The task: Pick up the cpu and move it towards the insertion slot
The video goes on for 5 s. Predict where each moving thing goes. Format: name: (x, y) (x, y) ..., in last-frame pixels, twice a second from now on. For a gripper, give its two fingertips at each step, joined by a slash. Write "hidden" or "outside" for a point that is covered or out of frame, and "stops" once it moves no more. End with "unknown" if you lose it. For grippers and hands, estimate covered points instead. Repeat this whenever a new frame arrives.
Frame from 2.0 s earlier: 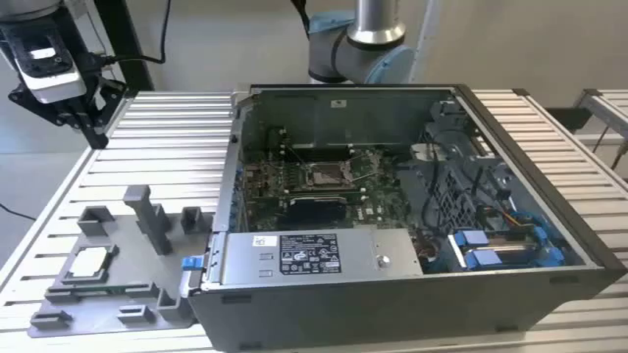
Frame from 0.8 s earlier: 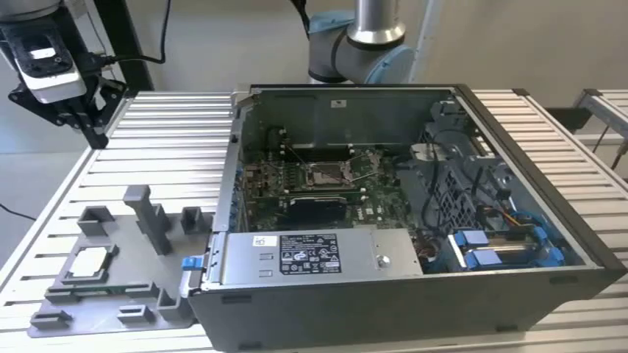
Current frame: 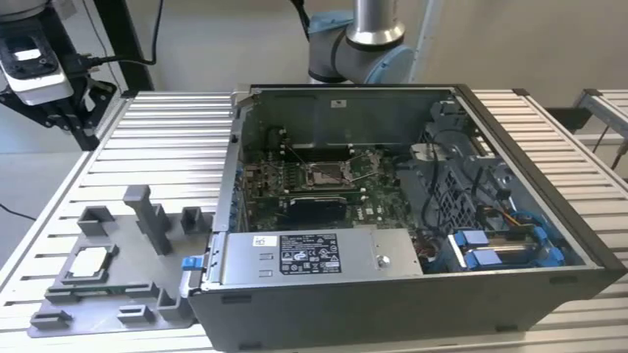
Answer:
gripper: (98, 145)/(98, 145) (89, 148)/(89, 148) (83, 150)/(83, 150) (79, 154)/(79, 154) (77, 158)/(77, 158) (70, 165)/(70, 165) (63, 171)/(63, 171) (56, 175)/(56, 175) stops

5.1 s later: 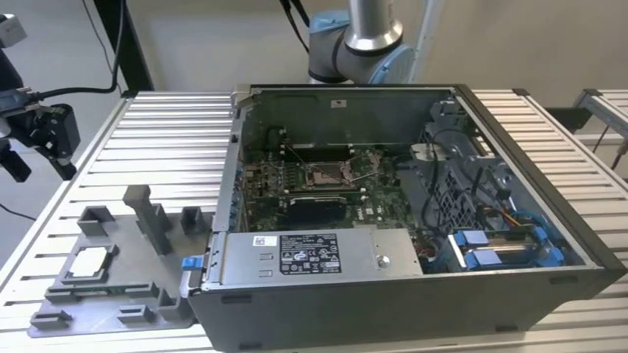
gripper: (55, 176)/(55, 176) (55, 176)/(55, 176) (55, 176)/(55, 176) (85, 168)/(13, 171) (85, 168)/(13, 171) (86, 170)/(14, 173) (88, 172)/(16, 175) (89, 174)/(18, 177) stops

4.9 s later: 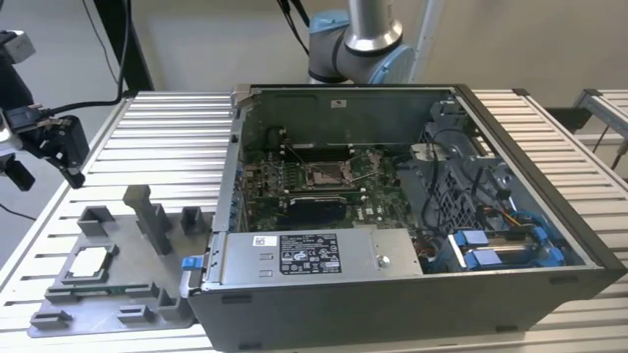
gripper: (91, 177)/(21, 181) (92, 178)/(22, 182) (93, 180)/(23, 183) (94, 181)/(25, 185) (95, 184)/(26, 187) (96, 185)/(28, 189) (98, 188)/(30, 191) (100, 191)/(33, 195) (101, 195)/(35, 198) (103, 198)/(38, 202) (105, 201)/(40, 204)

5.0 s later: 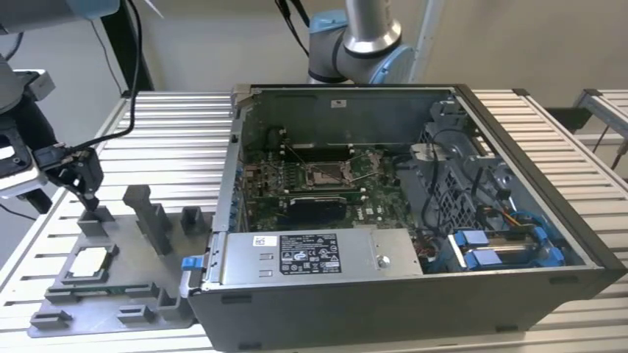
gripper: (105, 201)/(40, 204) (106, 203)/(42, 207) (107, 205)/(43, 209) (107, 205)/(43, 209) (108, 206)/(44, 210) (109, 207)/(45, 211) (110, 209)/(47, 213) (111, 212)/(48, 216) (111, 216)/(49, 220) (111, 220)/(49, 224) (111, 224)/(49, 228)

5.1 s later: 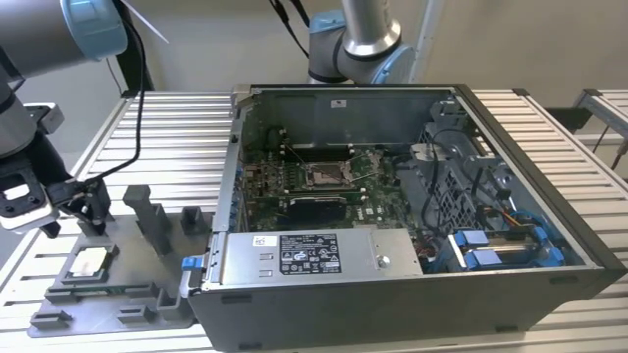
gripper: (111, 225)/(49, 229) (112, 228)/(49, 232) (112, 230)/(50, 235) (113, 232)/(51, 236) (114, 235)/(52, 239) (114, 238)/(52, 242) (115, 240)/(53, 245) (116, 243)/(56, 247) (117, 245)/(57, 249) stops

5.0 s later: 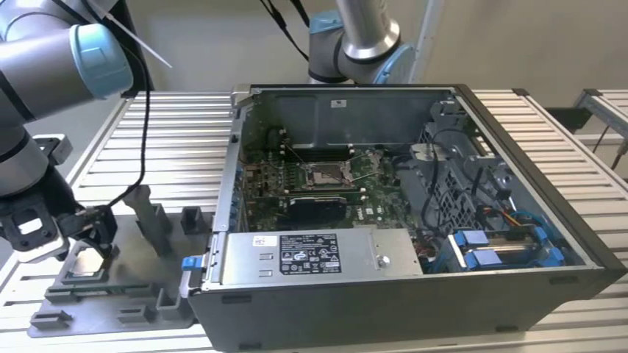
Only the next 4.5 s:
gripper: (118, 248)/(58, 253) (118, 250)/(58, 255) (119, 253)/(59, 257) (119, 254)/(60, 259) (120, 255)/(61, 260) (120, 256)/(61, 260) (120, 255)/(61, 260) (120, 255)/(61, 260) (120, 255)/(61, 260) (95, 262)/(95, 262)

